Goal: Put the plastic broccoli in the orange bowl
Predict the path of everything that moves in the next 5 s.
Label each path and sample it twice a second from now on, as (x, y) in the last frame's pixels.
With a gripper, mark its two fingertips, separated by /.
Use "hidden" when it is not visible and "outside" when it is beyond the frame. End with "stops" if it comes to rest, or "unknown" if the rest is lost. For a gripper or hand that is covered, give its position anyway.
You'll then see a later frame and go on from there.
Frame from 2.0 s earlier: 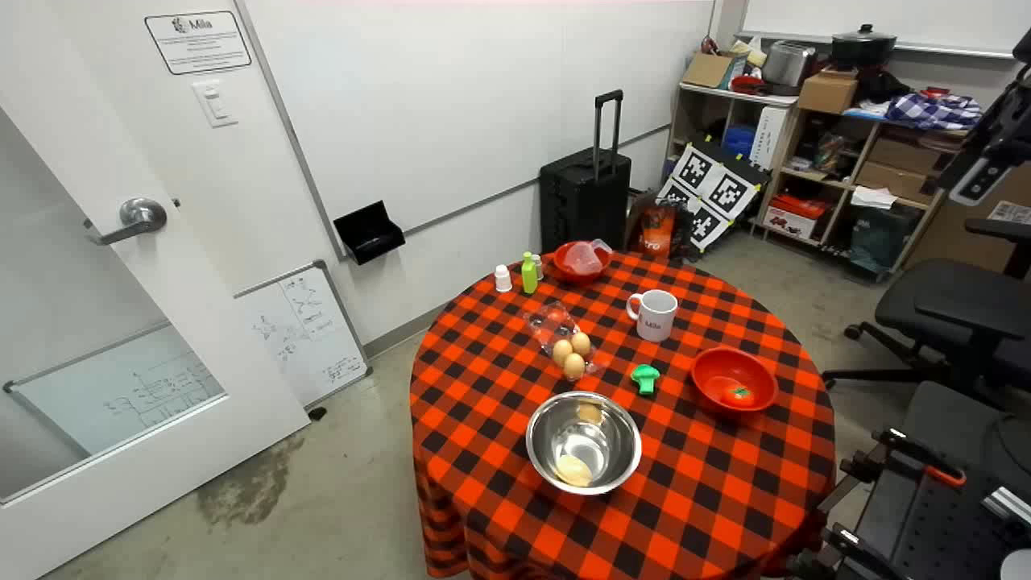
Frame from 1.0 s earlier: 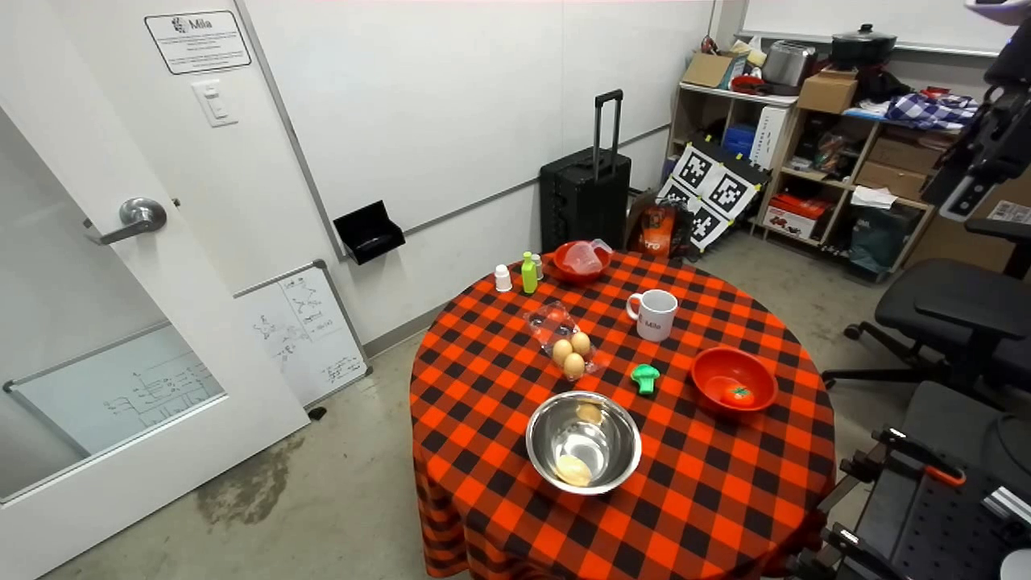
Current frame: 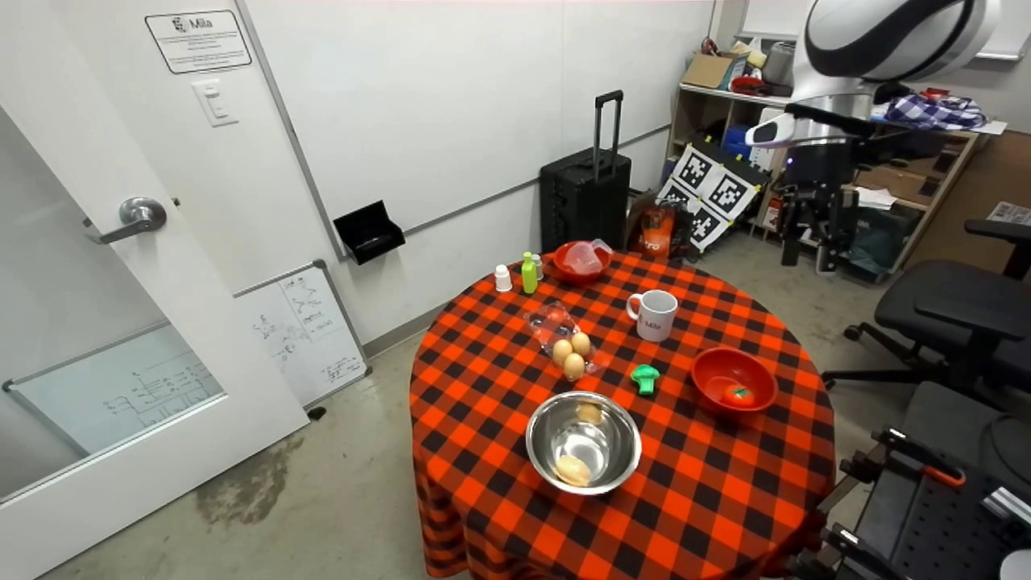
gripper: (791, 265)/(823, 275) (747, 300)/(773, 308) (706, 325)/(726, 335) (670, 326)/(681, 344) (665, 334)/(673, 359) (662, 342)/(669, 369) (660, 352)/(669, 380) (654, 363)/(664, 391) (644, 363)/(657, 393) (640, 355)/(652, 384) (637, 354)/(649, 383)

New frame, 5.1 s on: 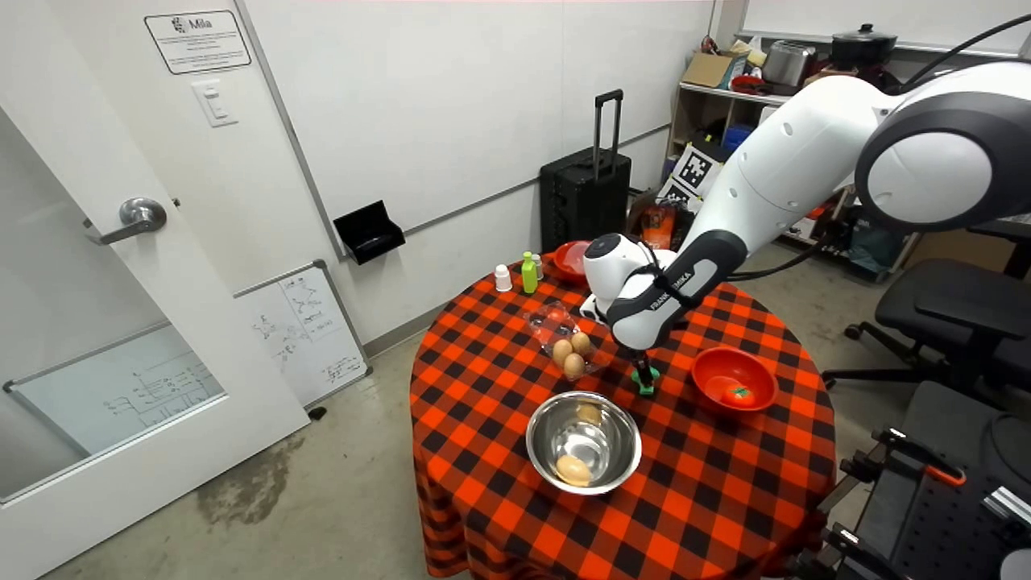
green plastic broccoli: (646, 379) (648, 372) (652, 367) (672, 330) (715, 315) (739, 322) (734, 351) (730, 363) (732, 371) (724, 377) (717, 382)
gripper: (637, 354)/(648, 384) (641, 360)/(647, 375) (644, 357)/(648, 369) (664, 319)/(667, 330) (711, 297)/(718, 303) (732, 320)/(738, 324) (728, 348)/(732, 353) (724, 358)/(726, 363) (729, 366)/(730, 371) stops

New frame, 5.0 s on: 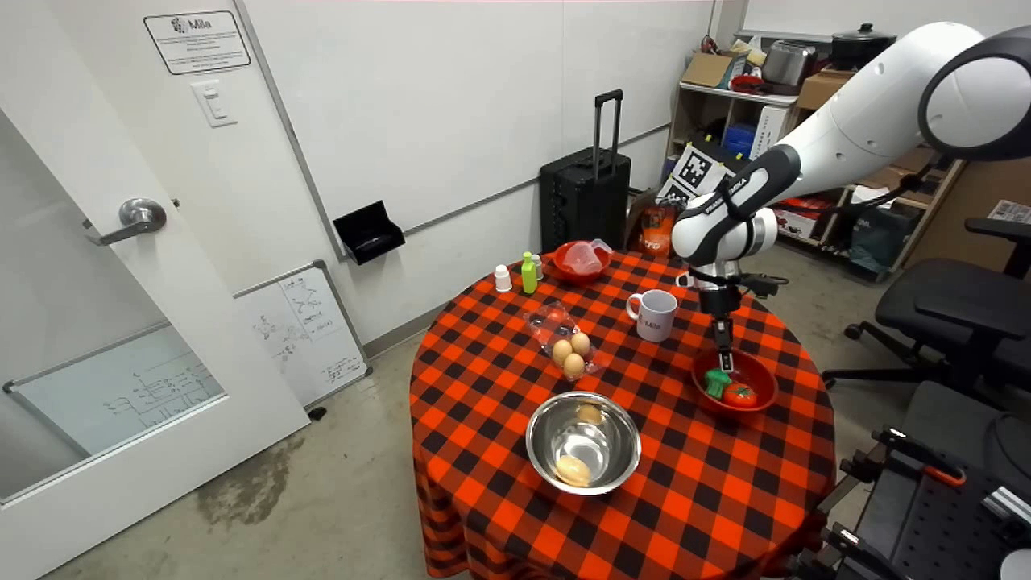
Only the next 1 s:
gripper: (731, 360)/(731, 372) (727, 327)/(726, 340) (709, 292)/(709, 313)

